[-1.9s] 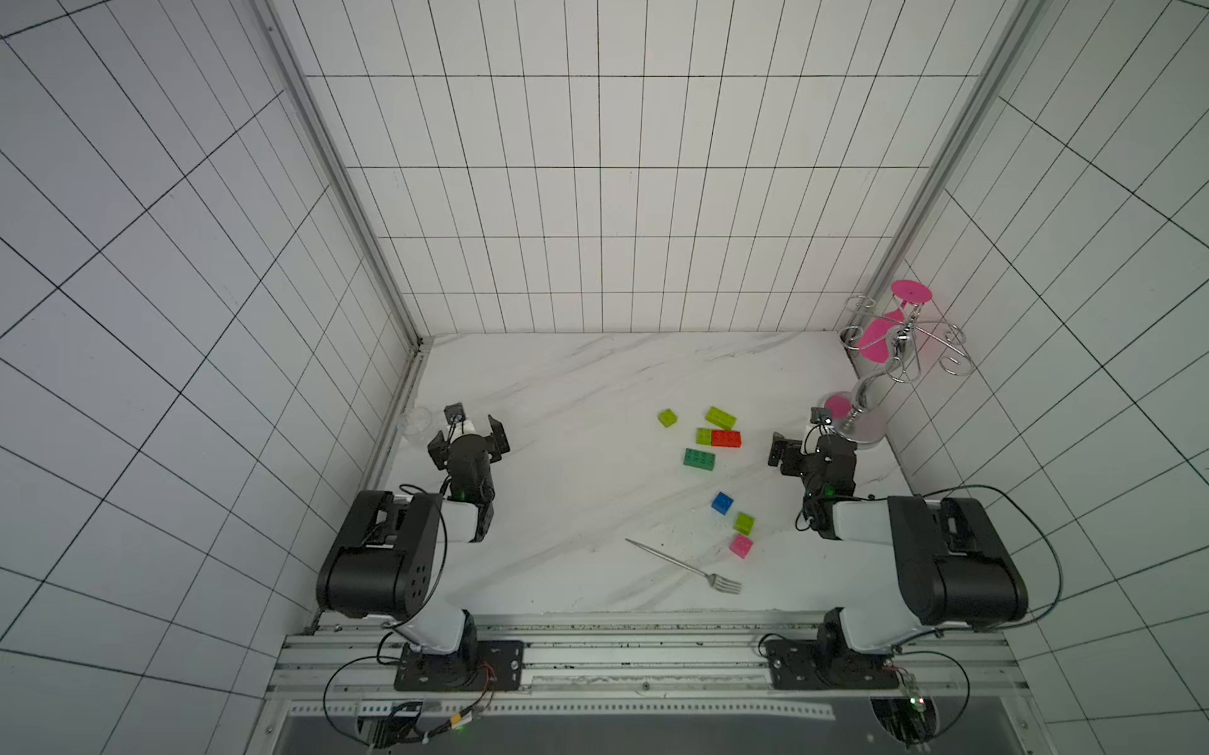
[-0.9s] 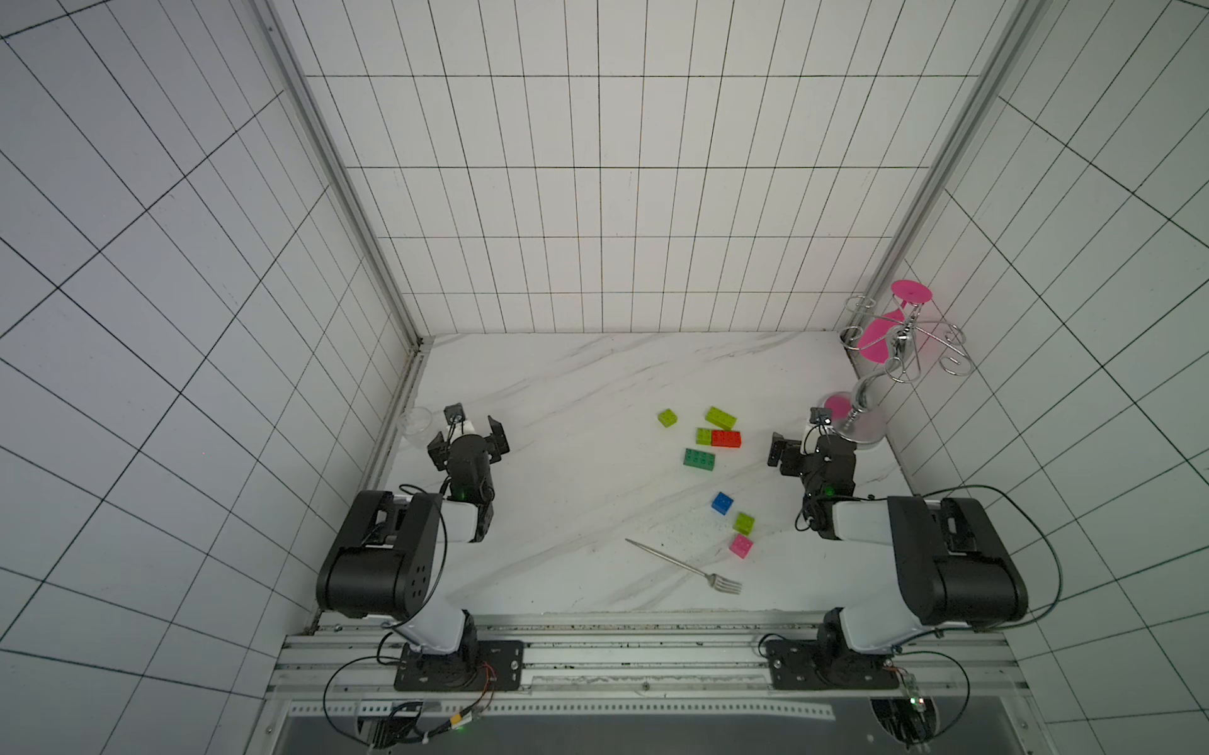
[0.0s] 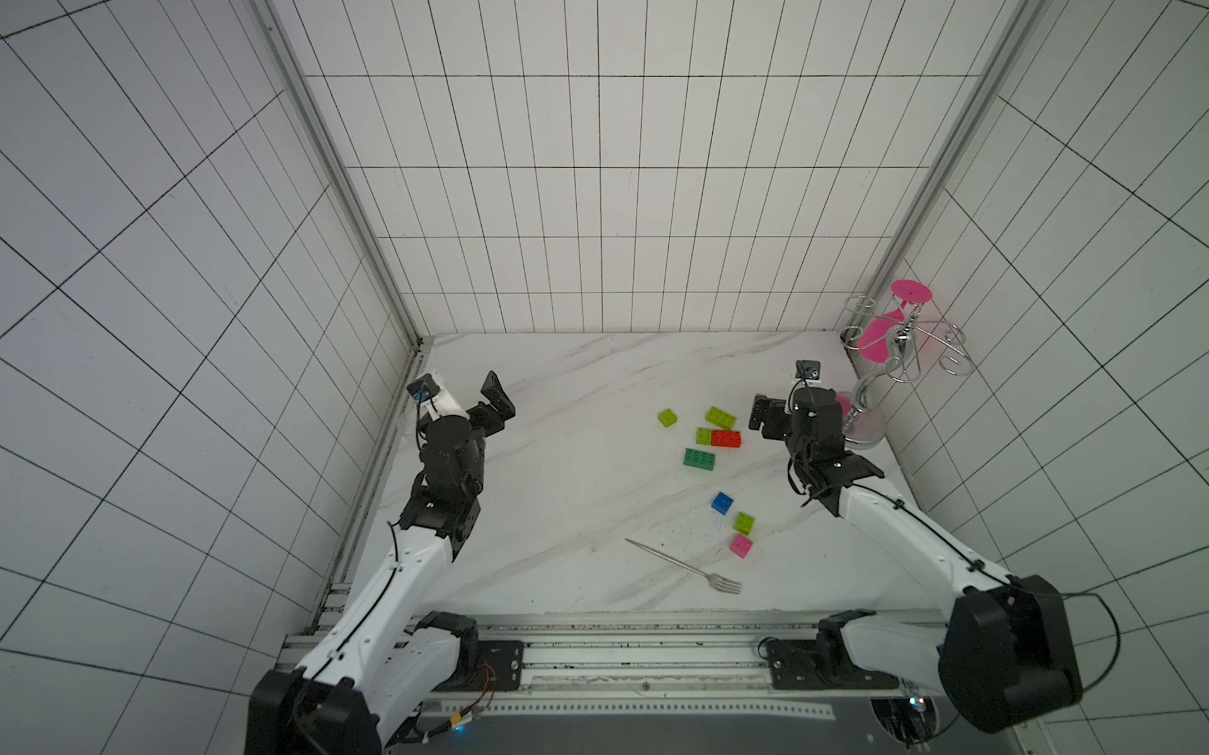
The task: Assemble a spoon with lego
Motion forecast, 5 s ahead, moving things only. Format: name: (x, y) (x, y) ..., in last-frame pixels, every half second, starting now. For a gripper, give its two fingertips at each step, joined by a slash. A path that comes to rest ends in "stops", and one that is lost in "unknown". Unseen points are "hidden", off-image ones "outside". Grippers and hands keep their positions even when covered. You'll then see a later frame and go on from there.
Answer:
small blue lego brick: (722, 502) hidden (722, 502) hidden hidden hidden hidden hidden (650, 485) stops
left gripper: (433, 376)/(493, 372) (451, 432)/(516, 430) (480, 455)/(527, 440) (491, 464)/(531, 444) (490, 464)/(530, 444) (486, 463)/(527, 442) (517, 458)/(553, 437) (580, 451)/(604, 428) (642, 444)/(656, 419) (659, 435)/(674, 415) (666, 431)/(681, 413)
right gripper: (752, 427)/(758, 396) (714, 512)/(705, 478) (711, 503)/(718, 486) (711, 504)/(726, 493) (702, 500)/(718, 493) (662, 488)/(680, 486) (660, 494)/(674, 484) (701, 513)/(704, 487) (742, 532)/(735, 489) (736, 533)/(723, 487) (738, 534)/(723, 487)

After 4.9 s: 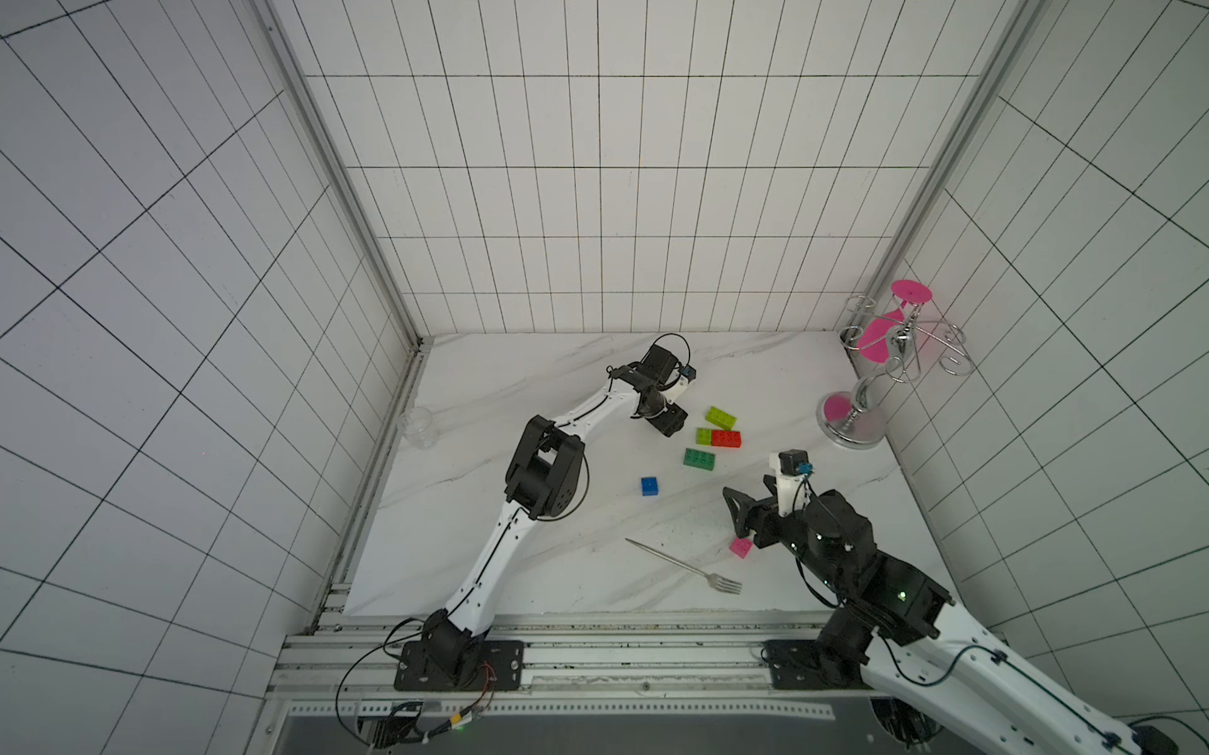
left gripper: (667, 432)/(682, 413) (663, 428)/(678, 413) (663, 430)/(678, 415) (640, 444)/(659, 436) (636, 471)/(657, 467) (633, 489)/(656, 487) (634, 489)/(657, 485) (629, 490)/(651, 487) (625, 490)/(648, 483) stops

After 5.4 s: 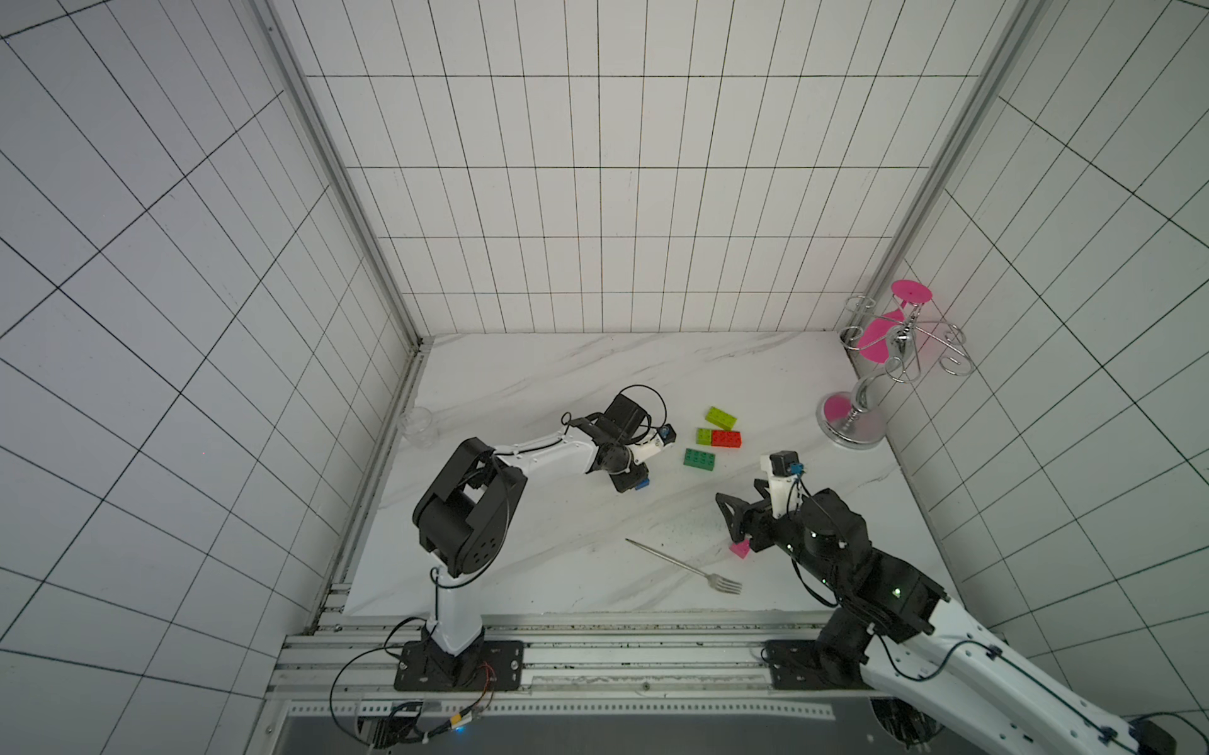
left gripper: (623, 487)/(644, 476) (628, 490)/(648, 477) (627, 494)/(648, 481) (631, 494)/(651, 480) (636, 491)/(656, 475) (645, 490)/(664, 473) (648, 492)/(668, 478) (640, 499)/(663, 491) (637, 503)/(663, 494) (588, 502)/(621, 471) (538, 505)/(584, 477)
right gripper: (735, 540)/(716, 493) (735, 540)/(716, 493) (735, 540)/(716, 493) (735, 540)/(716, 493) (735, 540)/(716, 493) (736, 540)/(717, 493) (745, 539)/(728, 491) (765, 538)/(749, 488) (763, 541)/(754, 500) (740, 542)/(747, 515) (730, 543)/(748, 545)

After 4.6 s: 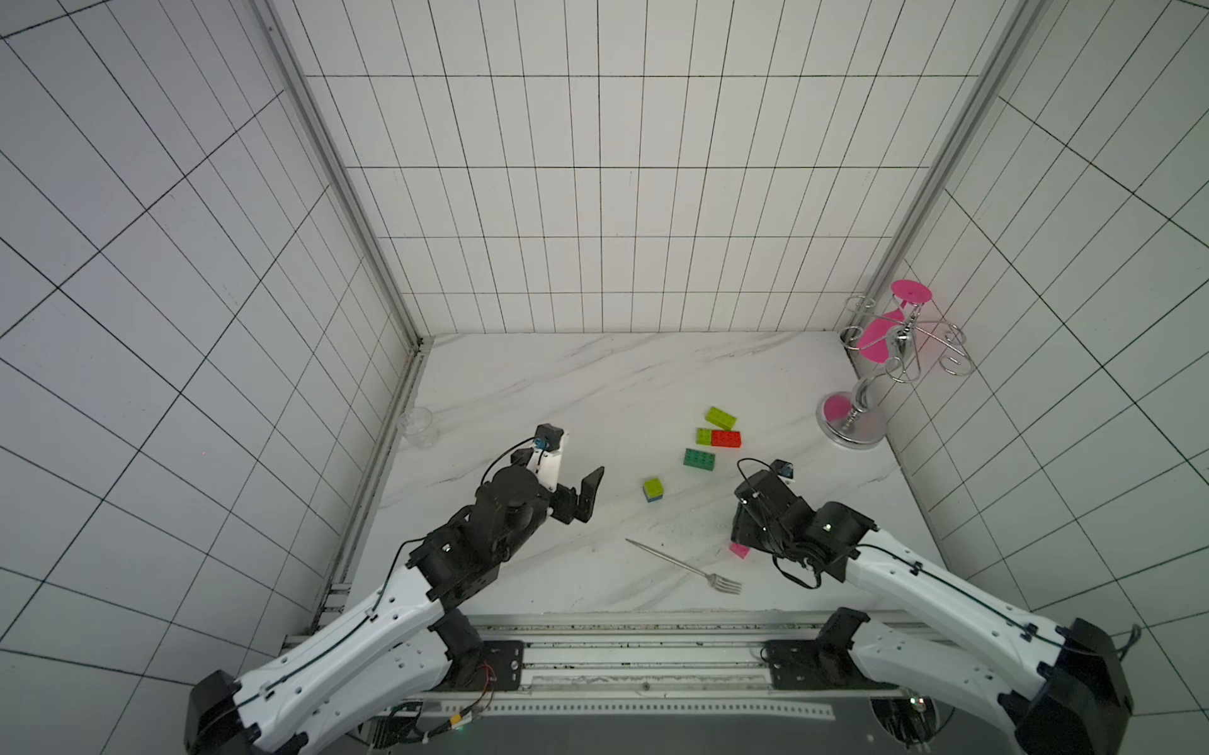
small pink lego brick: (741, 545) (741, 545) hidden hidden hidden hidden hidden hidden hidden (652, 479) (652, 479)
left gripper: (569, 502)/(603, 468) (531, 506)/(580, 479) (521, 500)/(573, 477) (511, 490)/(564, 476) (504, 483)/(557, 476) (504, 483)/(557, 476) (504, 483)/(557, 476) (503, 483)/(556, 476) (502, 483)/(555, 476) (527, 500)/(577, 479) (644, 493)/(669, 457)
right gripper: (735, 542)/(746, 519) (729, 544)/(748, 551) (718, 528)/(737, 536) (680, 511)/(695, 507) (647, 498)/(659, 484) (644, 493)/(658, 481) (644, 490)/(659, 479) (639, 486)/(658, 478) (640, 490)/(659, 482) (658, 477)/(661, 447) (765, 517)/(763, 472)

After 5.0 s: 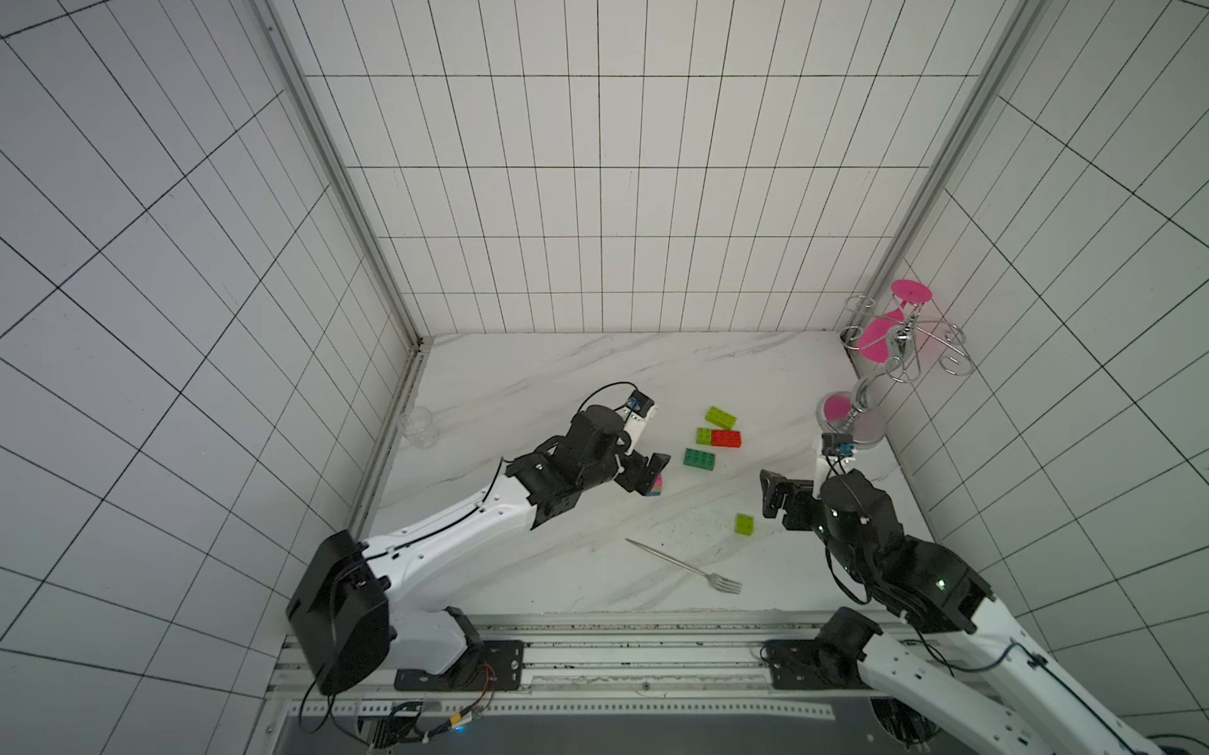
left gripper: (644, 493)/(669, 457) (674, 481)/(701, 464) (687, 470)/(714, 463) (686, 467)/(712, 462) (674, 458)/(701, 449) (653, 462)/(680, 452) (638, 479)/(663, 472) stops
right gripper: (765, 517)/(763, 472) (775, 535)/(770, 484) (782, 543)/(776, 489) stops

